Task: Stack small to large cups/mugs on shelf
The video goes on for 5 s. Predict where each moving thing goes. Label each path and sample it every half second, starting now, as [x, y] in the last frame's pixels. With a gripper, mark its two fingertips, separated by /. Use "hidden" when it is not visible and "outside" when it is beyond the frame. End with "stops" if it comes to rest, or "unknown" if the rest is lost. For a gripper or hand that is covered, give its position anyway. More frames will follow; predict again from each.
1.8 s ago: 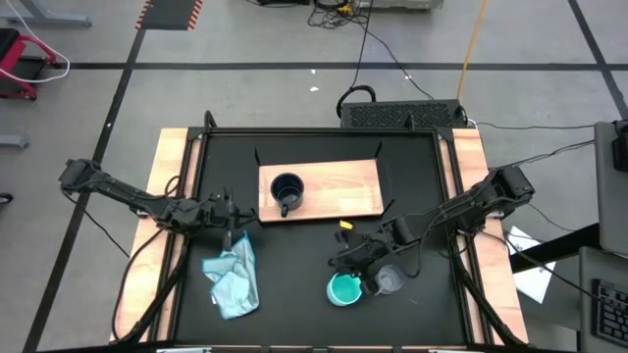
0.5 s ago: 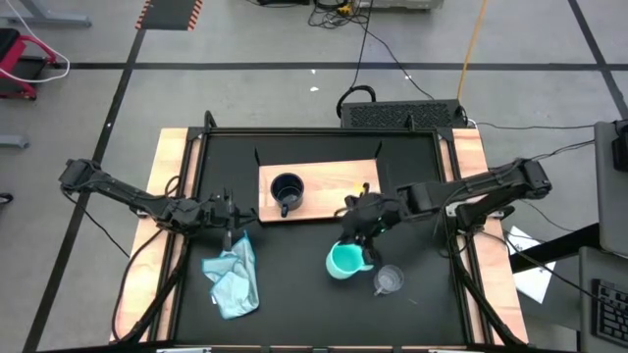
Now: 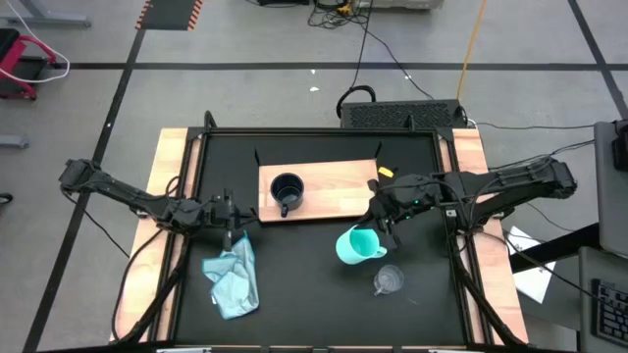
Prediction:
teal mug: [358, 245] [356, 241] [345, 226] [338, 211] [332, 189] [338, 185] [333, 189] [329, 191] stops
right gripper: [351, 227]/[354, 230] [351, 222]/[354, 226] [341, 205]/[342, 209] [331, 192]/[334, 196] [330, 171]/[332, 175] [336, 169]/[338, 173] [332, 172]/[334, 176] [328, 175]/[330, 179] [326, 176]/[329, 180] [326, 180]/[328, 184] [324, 181]/[328, 187]

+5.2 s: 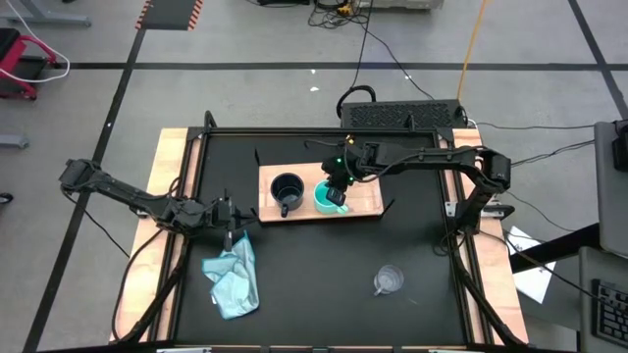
right gripper: [324, 180]/[329, 187] [325, 176]/[330, 183] [340, 174]/[344, 180] [362, 180]/[365, 184] [383, 196]/[385, 200] [390, 211]/[392, 214] [393, 227]/[396, 231] [394, 241]/[397, 245] [393, 248]/[396, 252] [388, 255]/[394, 259] [386, 259]/[392, 265]

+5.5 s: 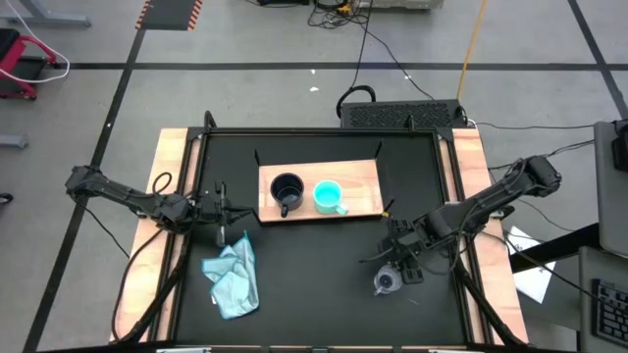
clear glass mug: [389, 279] [389, 279] [389, 278] [388, 278] [387, 279] [391, 275] [388, 271] [378, 254] [376, 226] [377, 205] [373, 200]
right gripper: [384, 263]/[390, 272] [386, 264]/[391, 271] [389, 266]/[392, 271] [387, 265]/[390, 269] [384, 262]/[387, 266] [389, 256]/[391, 260] [388, 251]/[391, 255] [380, 232]/[383, 236] [376, 206]/[379, 210] [371, 187]/[374, 191] [365, 185]/[368, 189]

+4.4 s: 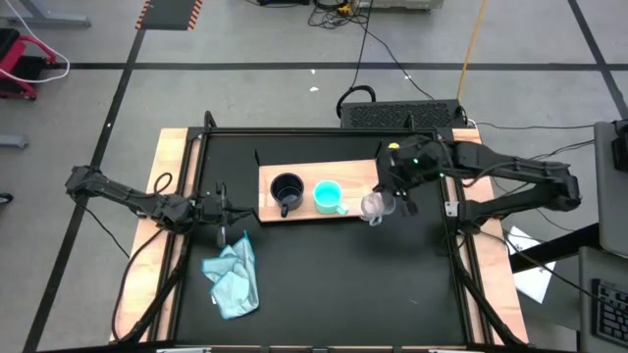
clear glass mug: [378, 206] [374, 199] [371, 202] [365, 199] [362, 200] [363, 204] [360, 201] [357, 198] stops
right gripper: [372, 188]/[375, 192] [366, 184]/[369, 188] [362, 189]/[366, 193] [357, 186]/[361, 190] [354, 187]/[358, 191] [354, 191]/[358, 195] [351, 188]/[355, 192] [348, 185]/[352, 189] stops

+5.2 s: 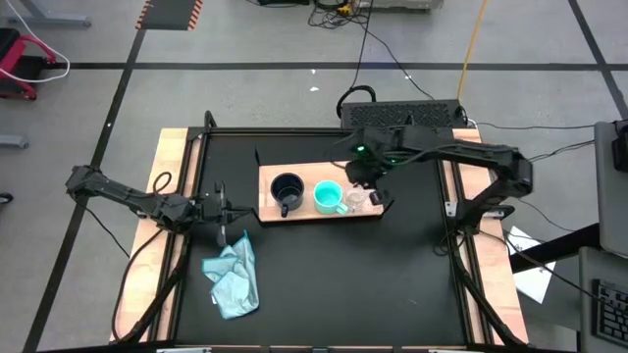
left gripper: [253, 207]/[253, 211] [248, 203]/[248, 206] [239, 199]/[239, 202] [240, 199]/[240, 203] [240, 203]/[240, 207] [241, 205]/[241, 208] [241, 197]/[241, 200] [243, 192]/[243, 195] [246, 196]/[246, 199] [249, 200]/[249, 204] [250, 201]/[250, 205]
right gripper: [351, 182]/[358, 187] [378, 180]/[382, 184] [400, 183]/[403, 187] [399, 191]/[400, 195] [399, 195]/[400, 198] [395, 198]/[396, 202] [390, 201]/[391, 205] stops

